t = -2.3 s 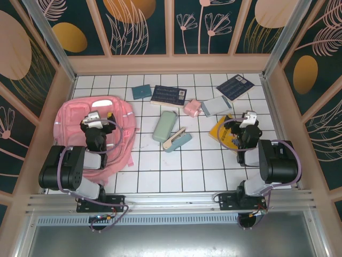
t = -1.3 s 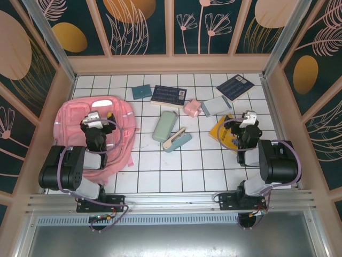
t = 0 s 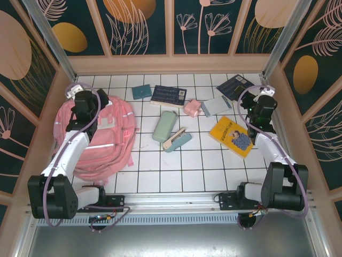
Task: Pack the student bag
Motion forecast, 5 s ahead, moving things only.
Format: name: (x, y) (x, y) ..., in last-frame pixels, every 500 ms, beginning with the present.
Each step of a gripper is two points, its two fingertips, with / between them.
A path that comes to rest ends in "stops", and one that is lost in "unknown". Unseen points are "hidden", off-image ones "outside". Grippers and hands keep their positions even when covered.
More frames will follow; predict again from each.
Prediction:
pink backpack: (95, 138) (95, 138) (112, 134) (118, 133) (121, 133) (125, 133) (124, 131) (124, 128) (124, 124) (124, 118) (120, 119)
small teal wallet: (142, 92) (142, 92) (142, 92) (142, 92) (142, 92) (142, 92) (143, 91) (145, 91) (147, 90) (151, 88) (151, 88)
thick dark navy book: (169, 96) (169, 96) (169, 96) (169, 96) (169, 96) (169, 96) (171, 95) (173, 94) (176, 93) (179, 92) (180, 92)
green pencil case: (165, 126) (165, 126) (169, 123) (171, 121) (173, 119) (175, 117) stops
robot's left gripper: (82, 104)/(99, 93) (108, 140)/(116, 133) (133, 135)/(139, 128) (148, 115)/(155, 108) (123, 127)/(133, 120) (112, 150)/(118, 143) (110, 151)/(115, 145) (98, 143)/(102, 138) (97, 124)/(102, 120) (98, 112)/(105, 108) (96, 124)/(104, 117)
robot's right gripper: (241, 87)/(256, 96) (219, 94)/(235, 100) (210, 99)/(226, 103) (194, 106)/(211, 108) (165, 106)/(173, 105) (149, 103)/(158, 102) (148, 106)/(149, 106) (156, 111)/(157, 111) (162, 116)/(163, 116) (162, 115)/(162, 115) (156, 120)/(156, 120)

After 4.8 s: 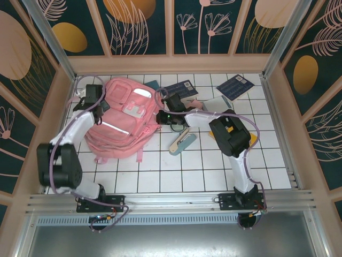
pink backpack: (122, 118) (118, 119) (116, 113) (119, 109) (120, 110) (120, 109) (120, 109) (120, 108) (119, 110) (120, 112) (122, 113)
robot's left gripper: (92, 111)/(101, 105) (106, 148)/(113, 140) (102, 135)/(109, 130) (106, 131)/(114, 124) (133, 144)/(140, 139) (143, 139)/(148, 135) (146, 137)/(150, 133) (145, 135)/(147, 134) (136, 141)/(136, 141) (115, 152)/(115, 152) (129, 147)/(129, 147)
robot's right gripper: (158, 119)/(158, 119) (150, 121)/(150, 121) (150, 119)/(151, 119) (151, 123)/(151, 123) (151, 123)/(151, 124) (151, 123)/(151, 124) (151, 123)/(151, 124) (151, 123)/(151, 123) (151, 123)/(152, 123) (150, 124)/(150, 124) (156, 102)/(162, 104)

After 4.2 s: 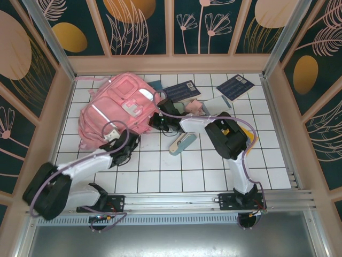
pink backpack: (119, 111) (121, 112) (122, 113) (124, 114) (126, 114) (127, 112) (129, 110) (131, 110) (132, 111) (131, 109) (137, 105)
small teal wallet: (153, 88) (153, 87) (153, 87) (153, 87) (153, 86) (150, 79) (148, 75) (148, 73) stops
green pencil case: (178, 118) (178, 118) (178, 118) (178, 118) (178, 118) (178, 118) (178, 117) (178, 117) (179, 116) (180, 116) (186, 111)
pink pencil sharpener: (194, 108) (194, 108) (194, 108) (194, 108) (194, 108) hidden (194, 109) (195, 108) (196, 107) (197, 107) (202, 107)
grey calculator: (216, 106) (216, 106) (216, 106) (216, 106) (216, 106) (216, 106) (216, 106) (217, 106) (217, 105) (217, 105) (223, 105)
robot's left gripper: (128, 144)/(128, 144) (117, 152)/(117, 152) (135, 147)/(135, 147) (138, 147)/(138, 147) (136, 147)/(136, 147) (119, 145)/(119, 145) (136, 138)/(136, 138) (151, 139)/(151, 139) (149, 143)/(150, 143) (131, 145)/(132, 145) (136, 138)/(136, 138)
robot's right gripper: (151, 123)/(151, 123) (151, 117)/(152, 117) (160, 103)/(169, 107) (145, 124)/(153, 127) (148, 128)/(148, 128) (155, 111)/(155, 111) (160, 98)/(164, 99) (164, 113)/(172, 116) (160, 128)/(160, 129) (165, 123)/(166, 123) (169, 105)/(169, 105)

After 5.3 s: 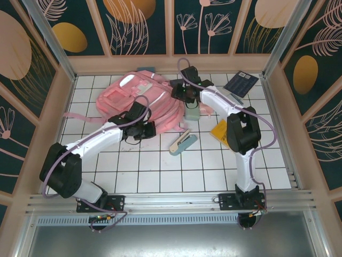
pink backpack: (142, 103) (141, 105) (140, 106) (140, 105) (139, 104) (131, 105) (121, 109) (122, 111) stops
small teal wallet: (146, 72) (146, 72) (146, 72) (146, 72) (145, 72) (135, 73) (121, 74) stops
robot's left gripper: (153, 133)/(153, 133) (156, 138)/(157, 138) (155, 139)/(155, 139) (134, 138)/(134, 138) (116, 128)/(117, 128) (109, 130)/(109, 130) (107, 138)/(107, 138) (101, 142)/(108, 136) (111, 119)/(118, 113) (135, 108)/(143, 103) (167, 113)/(176, 110)
robot's right gripper: (174, 95)/(181, 97) (164, 117)/(173, 122) (163, 125)/(163, 126) (167, 120)/(167, 121) (166, 117)/(166, 117) (157, 110)/(157, 110) (153, 110)/(154, 110) (157, 111)/(162, 112) (172, 101)/(181, 103) (185, 104)/(193, 106) (233, 118)/(245, 129)

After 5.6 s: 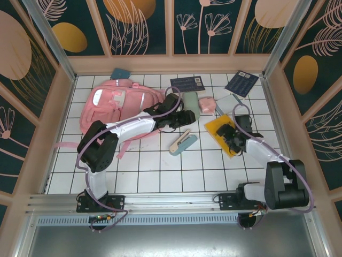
yellow book: (227, 135) (222, 135) (221, 135) (212, 136) (207, 135) (206, 133) (205, 132) (206, 128) (208, 125) (210, 121) (209, 118)
blue and cream stapler: (183, 143) (183, 143) (181, 143) (174, 143) (170, 143) stops
robot's left gripper: (184, 122)/(193, 119) (193, 127)/(199, 126) (207, 132)/(212, 131) (193, 134)/(199, 132) (192, 133)/(196, 131) (191, 131)/(193, 130) (189, 129)/(192, 128) (192, 131)/(195, 131) (189, 126)/(193, 125) (162, 107)/(169, 106) (158, 112)/(164, 112)
robot's right gripper: (221, 133)/(232, 144) (213, 124)/(224, 133) (227, 125)/(238, 135) (213, 132)/(224, 140) (216, 130)/(226, 138) (210, 132)/(218, 138) (207, 129)/(213, 134) (205, 131)/(208, 134) (210, 130)/(212, 132) (210, 124)/(212, 125) (209, 120)/(211, 121)

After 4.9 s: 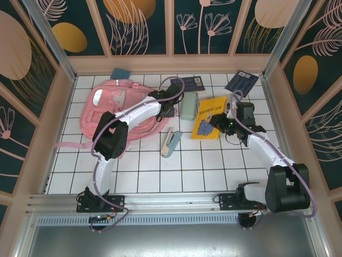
yellow book: (209, 118) (205, 118) (193, 109) (165, 101) (135, 103) (134, 103) (134, 104) (134, 104) hidden hidden hidden
green pencil case: (189, 106) (189, 106) hidden (190, 106) (191, 106) (191, 106) (191, 106) (191, 106) (191, 106) (195, 108) (207, 113)
pink pencil sharpener: (207, 105) (207, 105) hidden (207, 105) (207, 105) (207, 105) (207, 105) (207, 105) hidden (212, 110) (223, 118)
robot's left gripper: (159, 112)/(164, 112) (156, 112)/(161, 112) (153, 104)/(153, 104) (137, 82)/(137, 82) (138, 80)/(138, 80) (139, 81)/(139, 81) (137, 80)/(137, 80) (136, 93)/(136, 93) (134, 104)/(134, 104) stops
robot's right gripper: (210, 120)/(211, 122) (206, 120)/(207, 121) (194, 110)/(195, 112) (167, 102)/(168, 103) (136, 102)/(137, 103) (120, 107)/(121, 108) (123, 105)/(132, 111) (150, 101)/(160, 106) (184, 93)/(189, 96) (174, 93)/(177, 94) (192, 102)/(195, 104)

